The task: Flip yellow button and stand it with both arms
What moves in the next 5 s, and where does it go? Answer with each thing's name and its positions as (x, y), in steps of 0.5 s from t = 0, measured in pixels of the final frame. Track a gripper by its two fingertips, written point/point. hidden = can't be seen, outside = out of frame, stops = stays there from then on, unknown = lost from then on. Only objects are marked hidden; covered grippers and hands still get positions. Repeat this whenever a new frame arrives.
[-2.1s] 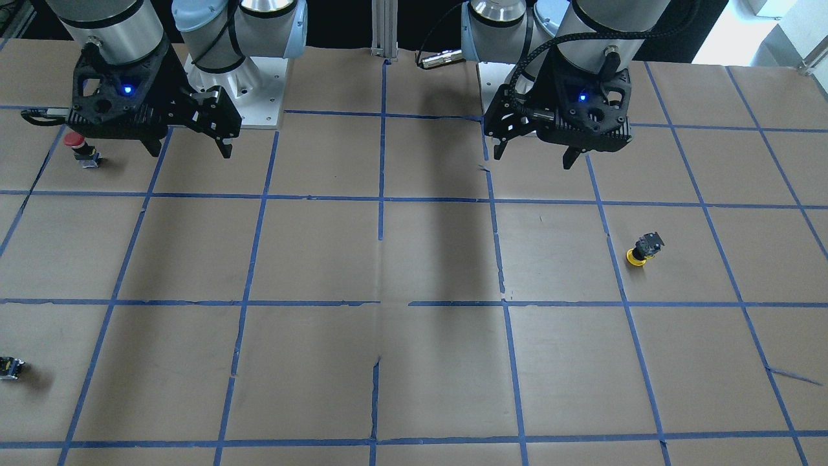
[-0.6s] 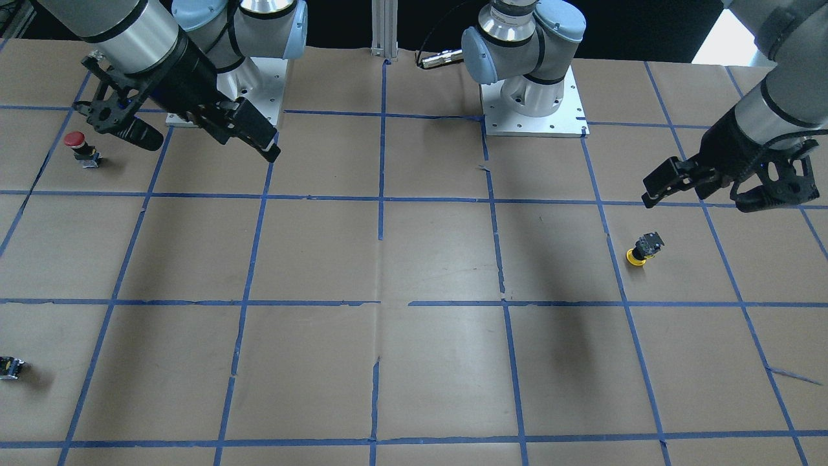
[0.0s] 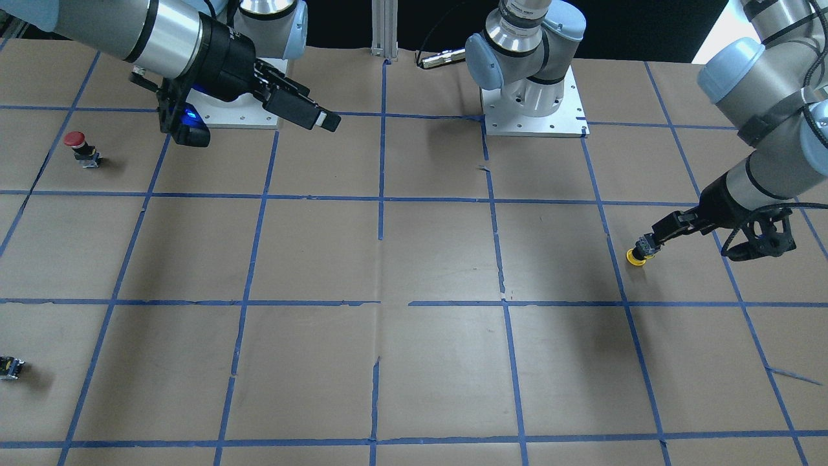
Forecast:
yellow push button: (644, 249) (644, 249) (644, 249) (644, 249) (642, 249) (627, 247) (569, 239) (511, 232) (448, 204) (408, 177) (380, 153)
robot's left gripper: (697, 231)/(655, 240) (686, 230)/(647, 240) (673, 232)/(637, 244) (665, 236)/(636, 245) (654, 239)/(640, 243) (647, 239)/(634, 242) (609, 231)/(598, 236) (527, 215)/(519, 224) (453, 182)/(448, 193) (414, 150)/(412, 163) (399, 133)/(400, 150)
robot's right gripper: (335, 124)/(308, 98) (354, 118)/(343, 81) (355, 122)/(349, 81) (351, 126)/(350, 80) (356, 127)/(356, 78) (358, 122)/(359, 73) (358, 125)/(360, 75) (358, 126)/(360, 77) (351, 140)/(354, 89) (330, 157)/(338, 103) (318, 165)/(328, 111)

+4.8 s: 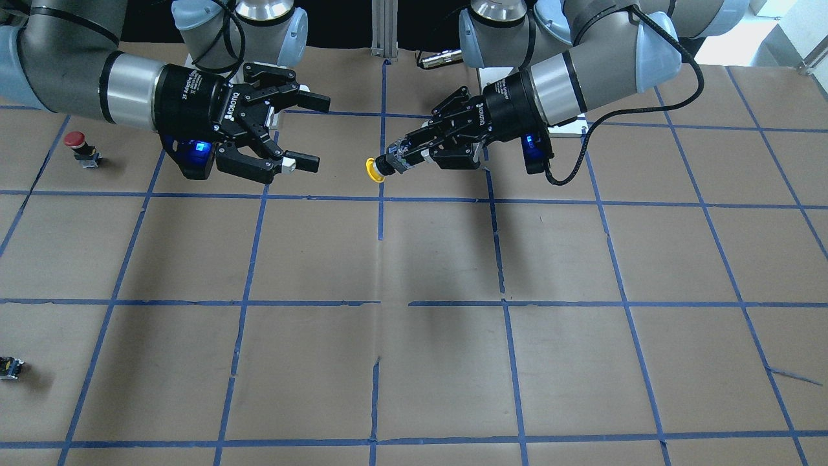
yellow push button: (387, 163) (372, 142) (365, 132) (360, 125) (357, 121) (355, 118) (353, 114) (351, 111) (350, 108) (349, 106) (339, 113)
robot's left gripper: (406, 142)/(406, 158) (392, 121)/(394, 139) (387, 110)/(389, 129) (382, 103)/(384, 123) (377, 99)/(378, 119) (376, 97)/(377, 116) (375, 94)/(376, 113) stops
robot's right gripper: (319, 162)/(329, 108) (319, 168)/(329, 114) (322, 169)/(331, 114) (326, 168)/(335, 112) (338, 157)/(345, 102) (342, 149)/(348, 95) (345, 140)/(351, 89) (347, 133)/(352, 86) (353, 125)/(356, 96) stops

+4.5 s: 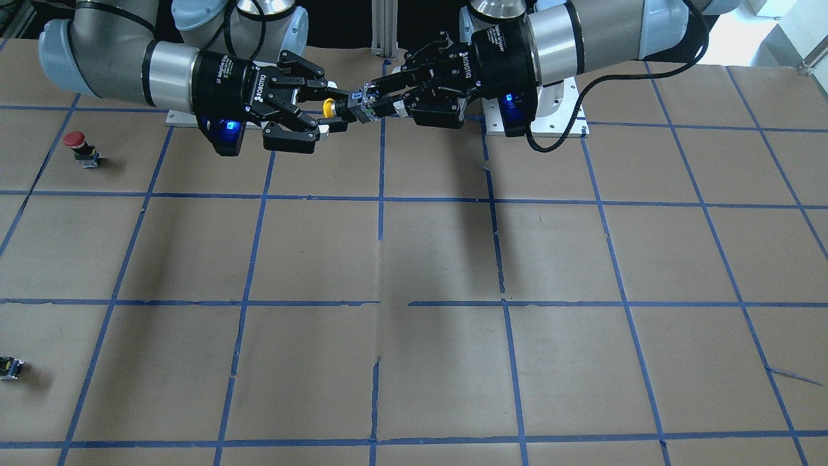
yellow push button: (349, 106) (340, 113) (330, 120) (320, 126) (282, 148) (227, 169) (160, 189) (92, 208) (53, 224) (16, 240) (20, 241)
robot's left gripper: (373, 92)/(374, 111) (374, 90)/(375, 113) (376, 78)/(378, 120) (376, 88)/(376, 126) (380, 112)/(365, 138) (415, 119)/(383, 131) (489, 105)/(443, 105) (555, 111)/(502, 101) (583, 148)/(521, 136) (589, 125)/(529, 122) (581, 118)/(522, 115)
robot's right gripper: (353, 123)/(356, 100) (353, 124)/(355, 100) (346, 127)/(349, 105) (318, 145)/(321, 126) (282, 166)/(279, 155) (225, 177)/(209, 173) (165, 195)/(142, 197) (106, 217)/(81, 217) (65, 221)/(42, 215) (16, 247)/outside outside

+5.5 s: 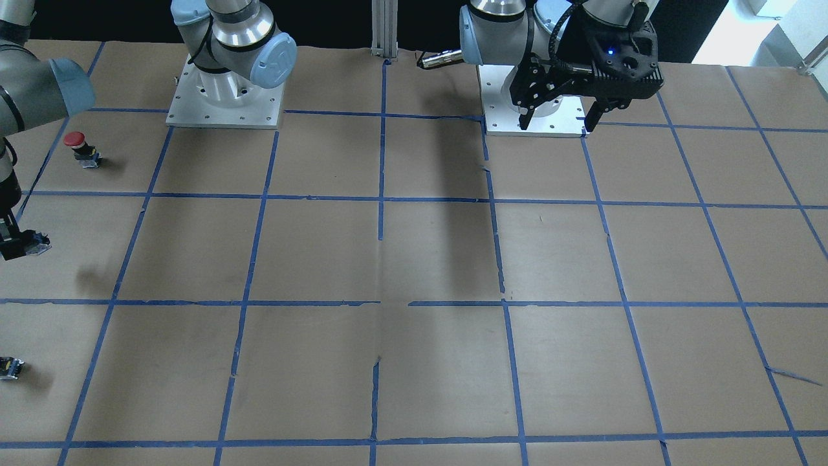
yellow push button: (23, 242) (27, 245) (31, 247) (35, 250) (37, 248) stops
robot's right gripper: (13, 251)/(8, 235) (8, 250)/(5, 233) (15, 254)/(12, 237) (27, 258)/(24, 242) (31, 259)/(27, 241) (26, 263)/(19, 225) (14, 257)/(5, 215) (8, 249)/outside (95, 233)/(59, 195) (206, 193)/(151, 175) (236, 140)/(175, 131)

